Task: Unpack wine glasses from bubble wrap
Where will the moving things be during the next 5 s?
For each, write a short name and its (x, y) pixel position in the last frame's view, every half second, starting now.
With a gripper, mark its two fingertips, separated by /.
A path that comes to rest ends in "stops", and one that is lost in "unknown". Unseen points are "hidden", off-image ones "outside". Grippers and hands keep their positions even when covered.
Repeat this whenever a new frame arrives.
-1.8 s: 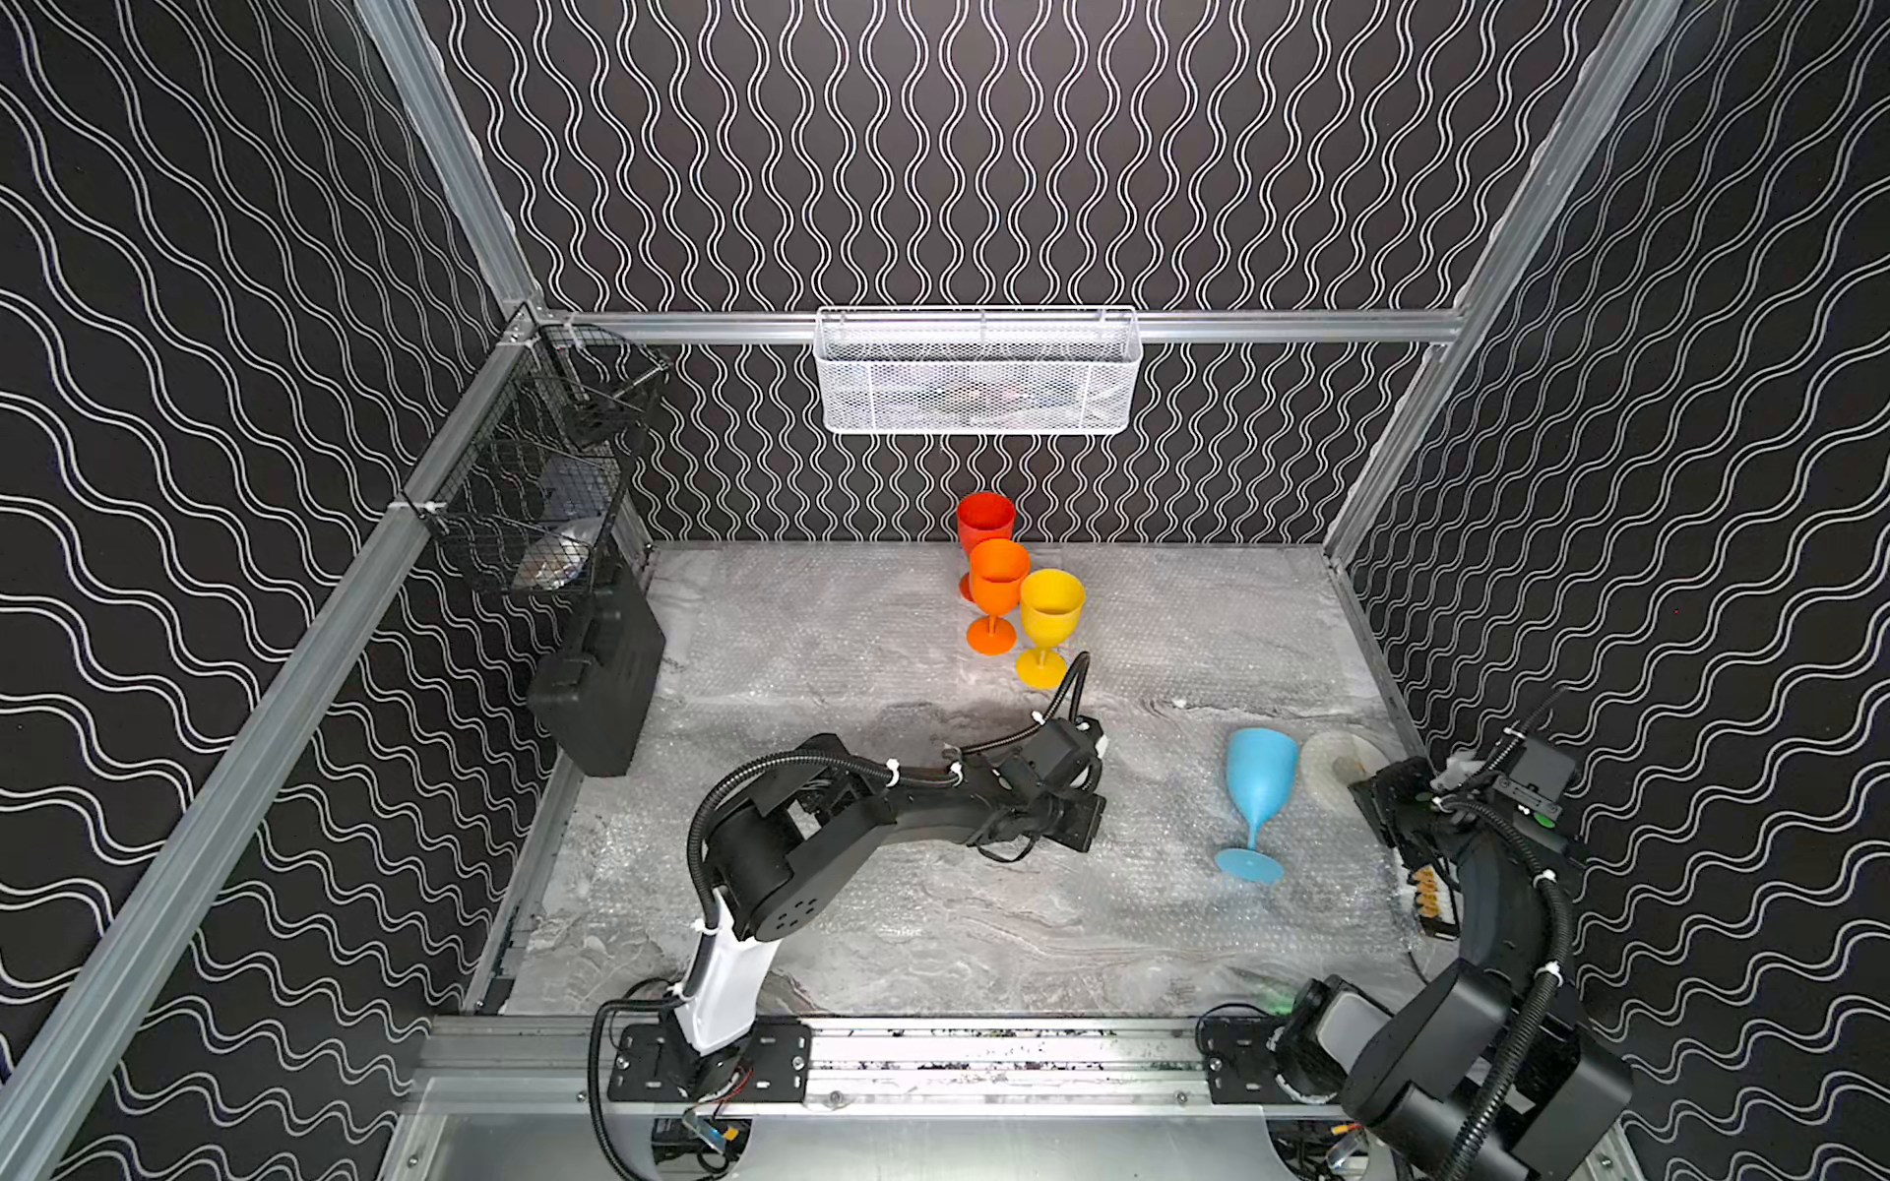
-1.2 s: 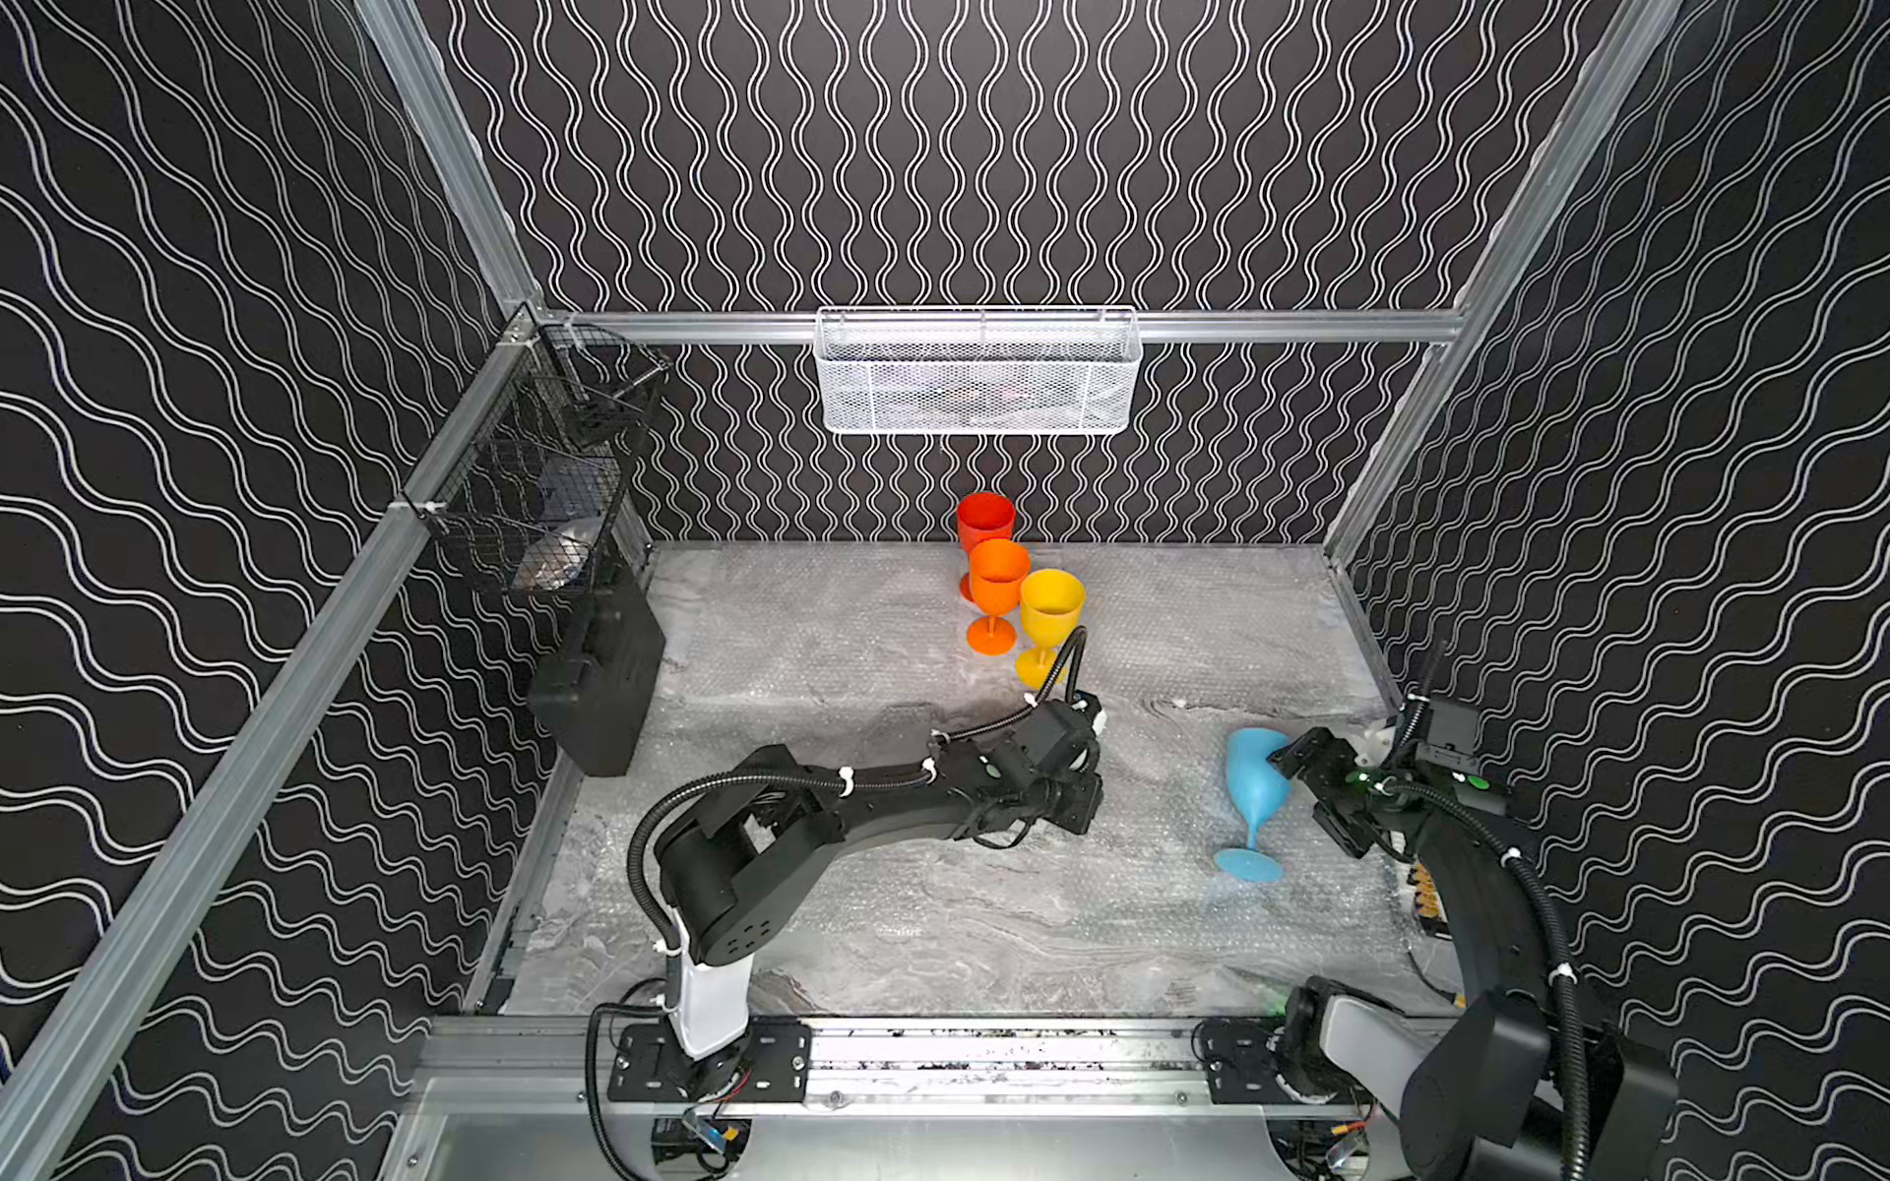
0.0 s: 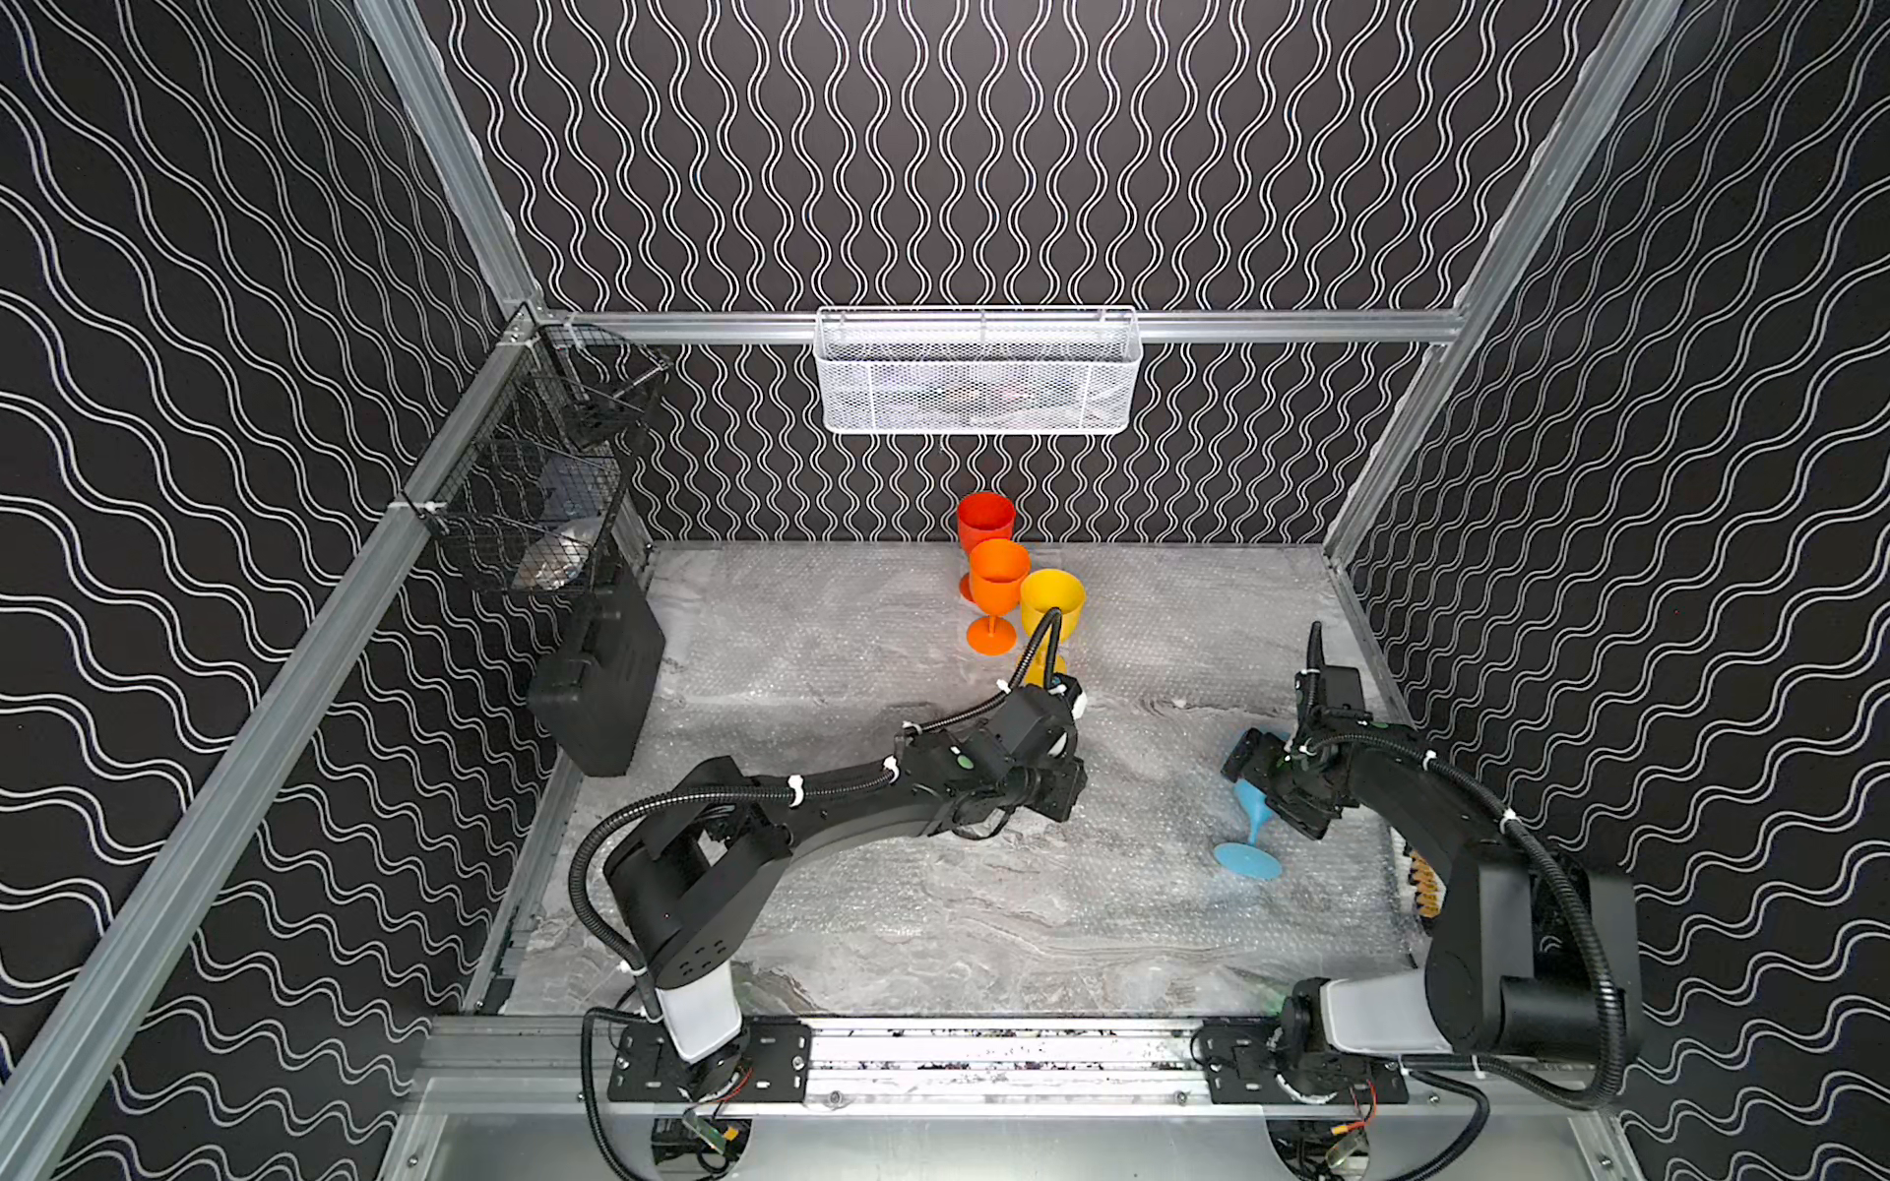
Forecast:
blue plastic wine glass: (1255, 797) (1252, 787) (1247, 777) (1242, 770) (1240, 757) (1200, 728) (1106, 715) (1045, 716) (1032, 714) (1020, 712) (1017, 716)
robot's left gripper: (1061, 771)/(1085, 781) (1061, 766)/(1085, 776) (1062, 765)/(1086, 775) (1065, 764)/(1089, 774) (1064, 764)/(1088, 774) (1062, 752)/(1087, 761) (997, 685)/(1022, 682) (961, 661)/(987, 654) (968, 675)/(991, 665) (978, 685)/(994, 678) (979, 692)/(984, 690)
robot's right gripper: (1226, 774)/(1281, 814) (1224, 776)/(1269, 807) (1227, 776)/(1264, 799) (1209, 786)/(1246, 806) (1222, 795)/(1229, 799) (1203, 778)/(1209, 781) (1093, 759)/(1099, 758) (1042, 755)/(1047, 752) stops

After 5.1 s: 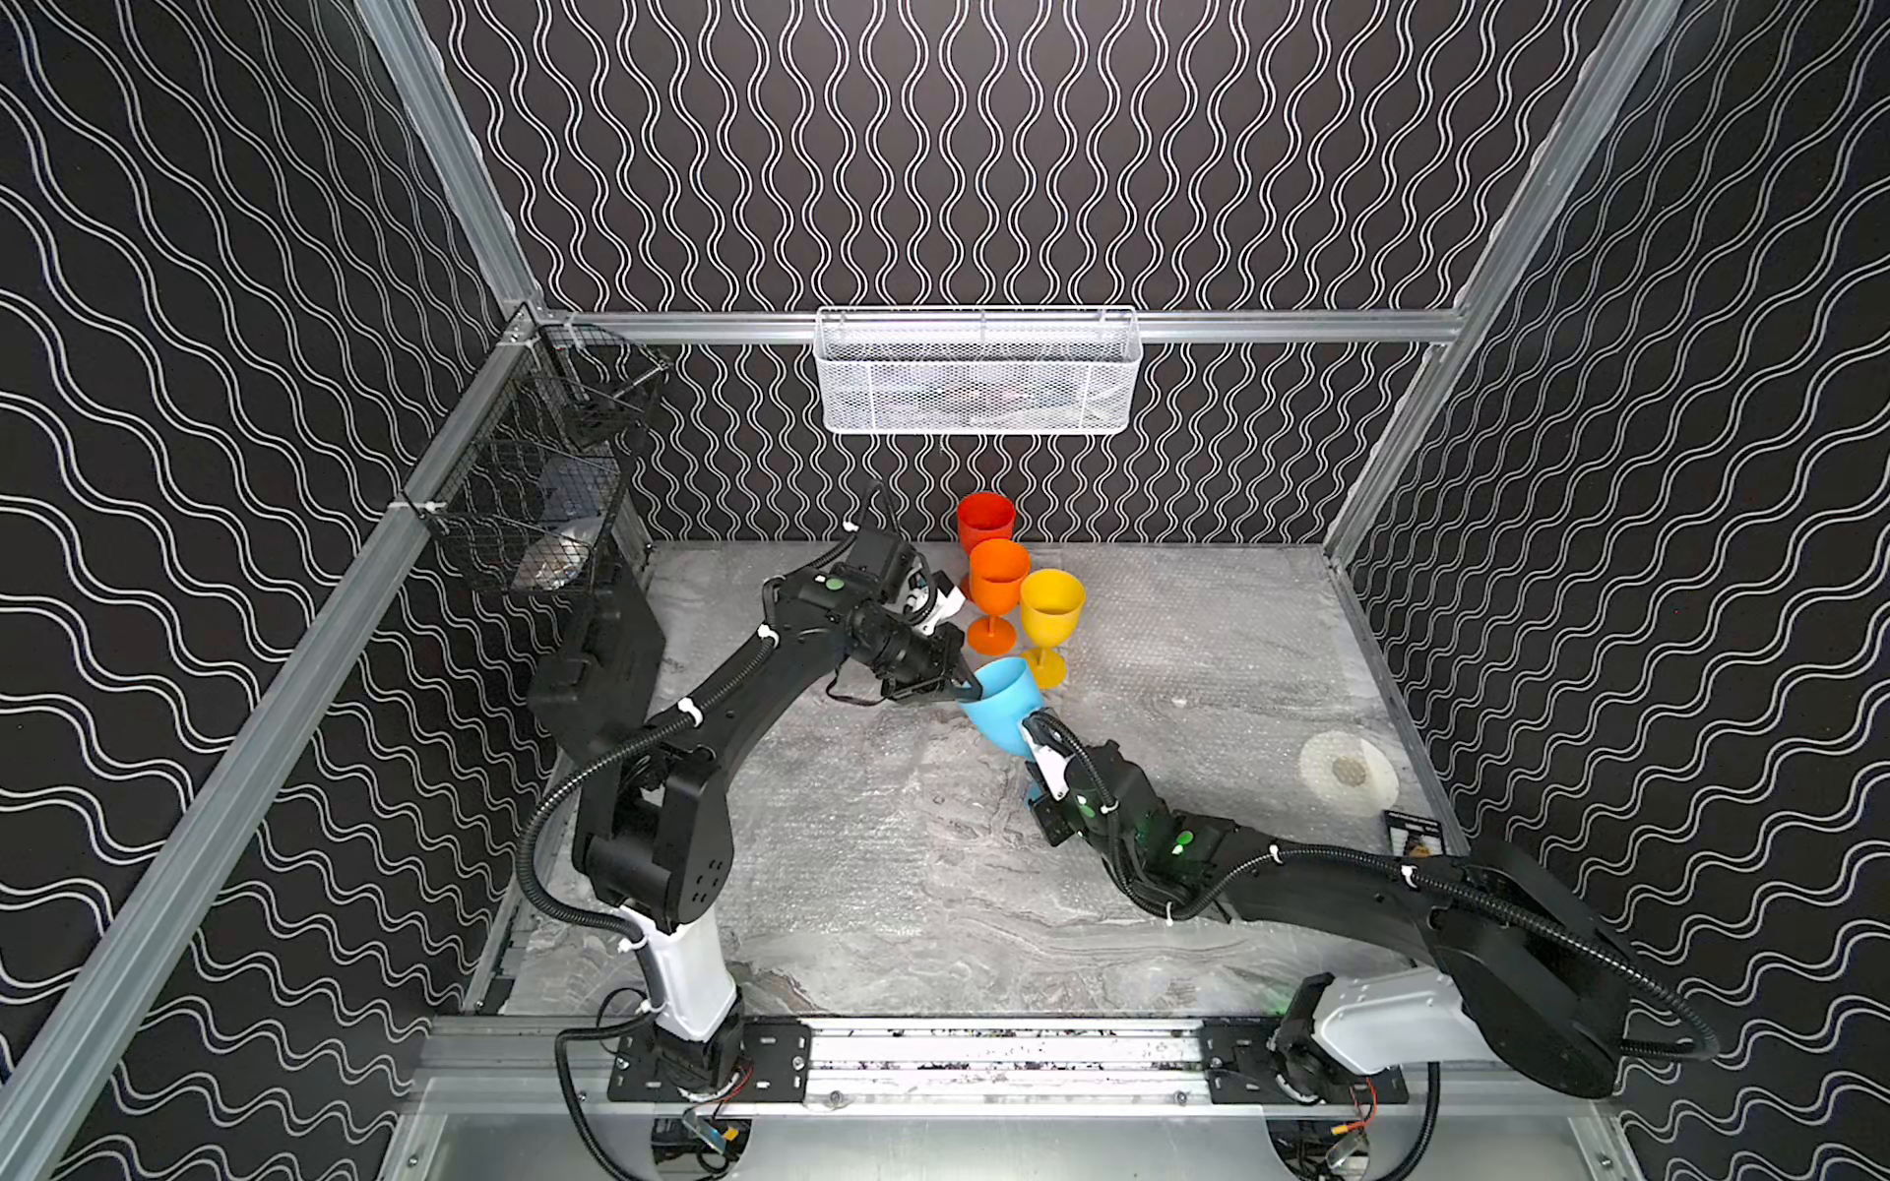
blue plastic wine glass: (1016, 717) (1013, 715) (1007, 712) (973, 688) (970, 658) (986, 653) stops
robot's left gripper: (978, 692)/(980, 692) (974, 695)/(976, 695) (967, 690)/(969, 689) (939, 670)/(941, 669) (916, 634)/(918, 634) (956, 625)/(958, 626) (962, 635)/(964, 636) (961, 638)/(966, 639) (954, 627)/(983, 632) (898, 629)/(940, 635) (805, 685)/(862, 681)
robot's right gripper: (1033, 762)/(1038, 758) (1028, 756)/(1048, 745) (1022, 760)/(1059, 740) (1028, 756)/(1068, 737) (1050, 746)/(1092, 731) (1059, 738)/(1103, 726) (1064, 736)/(1109, 724) (1066, 734)/(1112, 723) (1069, 732)/(1114, 722) (1076, 702)/(1122, 696) (1169, 633)/(1243, 652)

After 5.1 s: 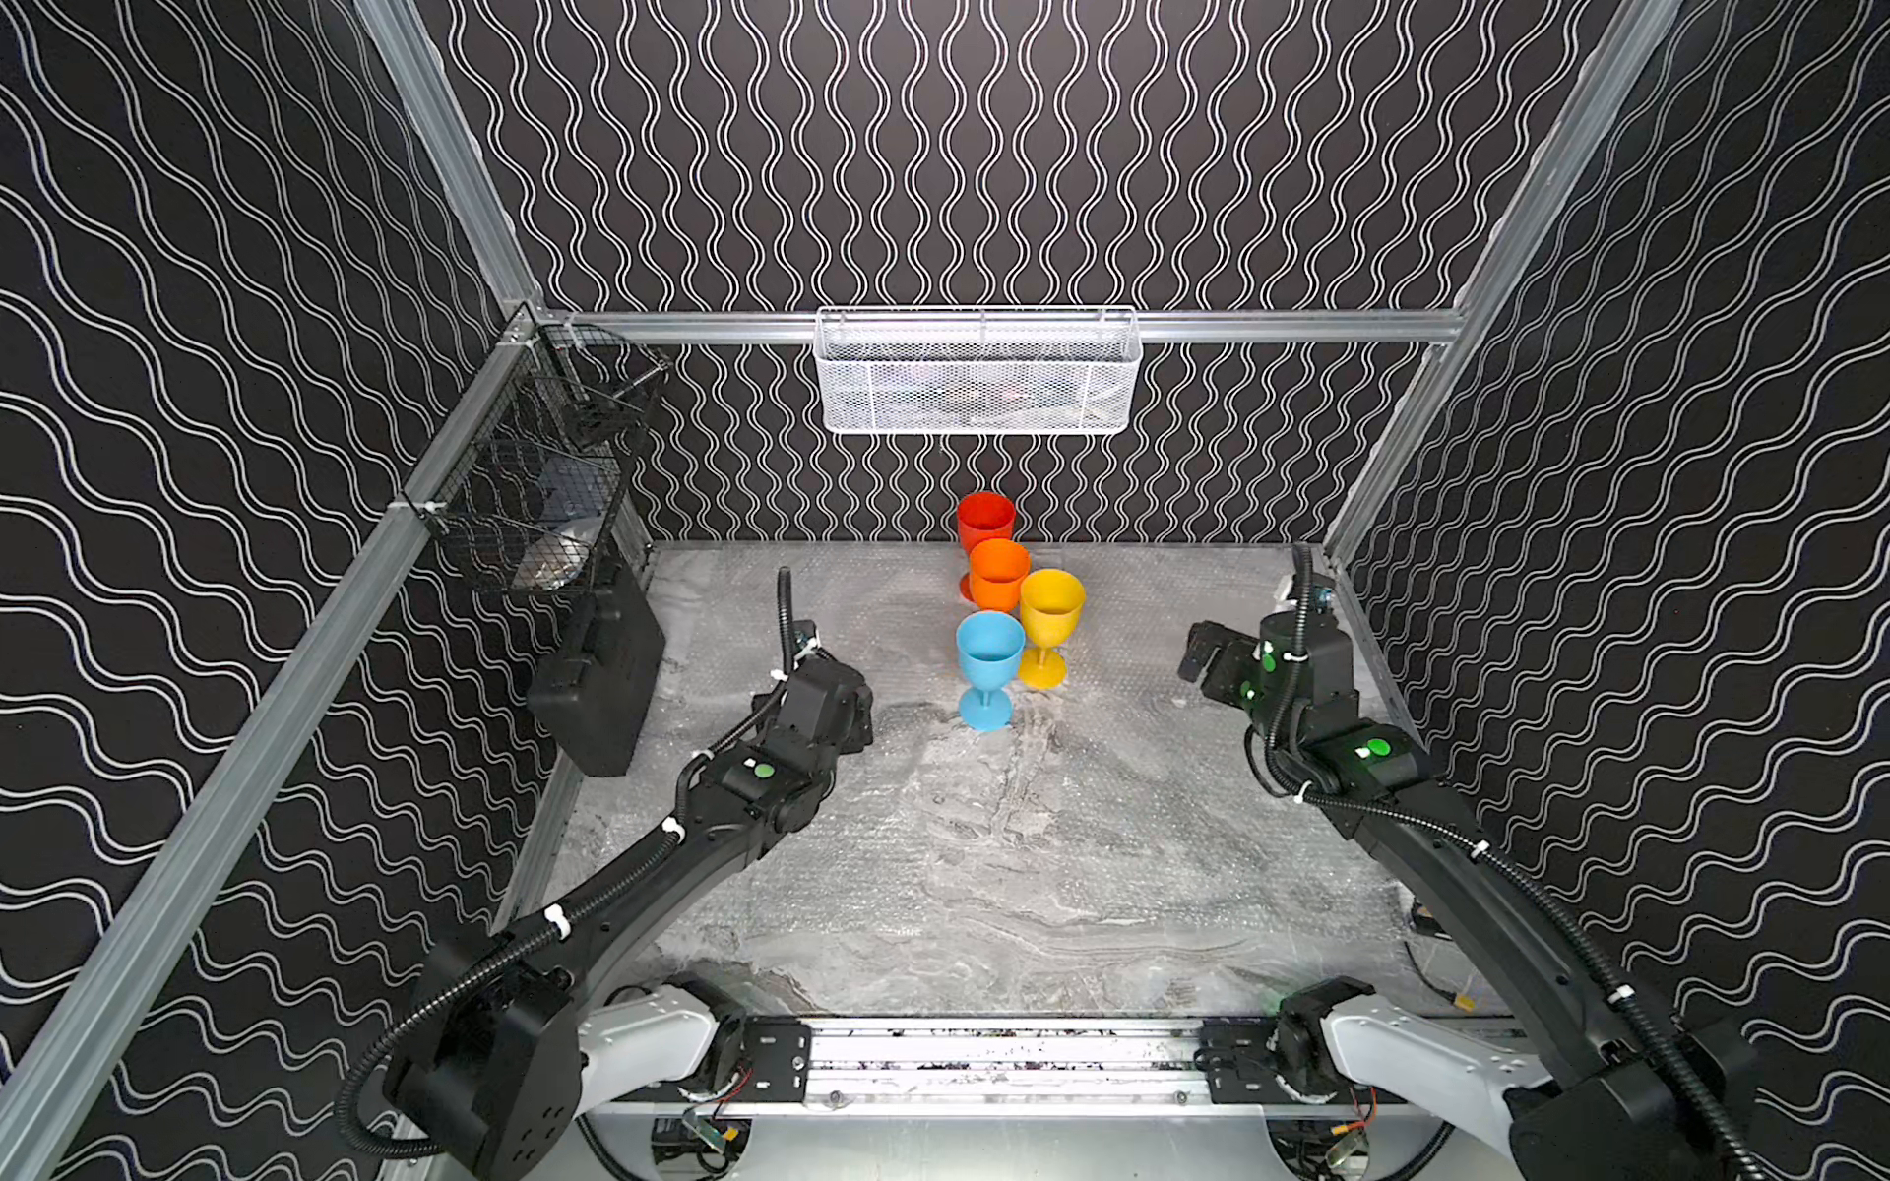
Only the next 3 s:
robot's left gripper: (787, 697)/(850, 691) (736, 728)/(814, 712) (727, 756)/(801, 753) (746, 719)/(821, 720) stops
robot's right gripper: (1195, 630)/(1272, 657) (1295, 680)/(1367, 728) (1268, 705)/(1340, 741) (1248, 708)/(1319, 737) (1220, 697)/(1290, 715) (1215, 701)/(1285, 717) unknown

